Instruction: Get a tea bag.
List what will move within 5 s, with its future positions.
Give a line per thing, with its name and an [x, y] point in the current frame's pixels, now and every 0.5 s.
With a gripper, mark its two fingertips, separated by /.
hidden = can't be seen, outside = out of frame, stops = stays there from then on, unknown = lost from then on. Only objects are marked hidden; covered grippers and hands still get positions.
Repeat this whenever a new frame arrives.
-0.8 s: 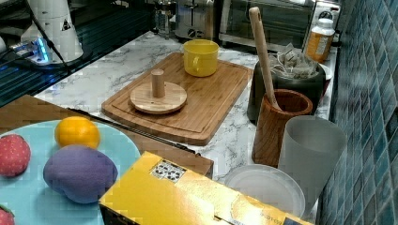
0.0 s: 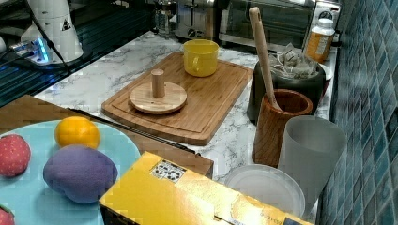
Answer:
black robot gripper: outside outside [234, 6]/[268, 12] [251, 13]/[285, 18] [266, 25]/[294, 28] [278, 42]/[291, 43] [288, 49]/[292, 50] [296, 44]/[299, 45] outside outside outside

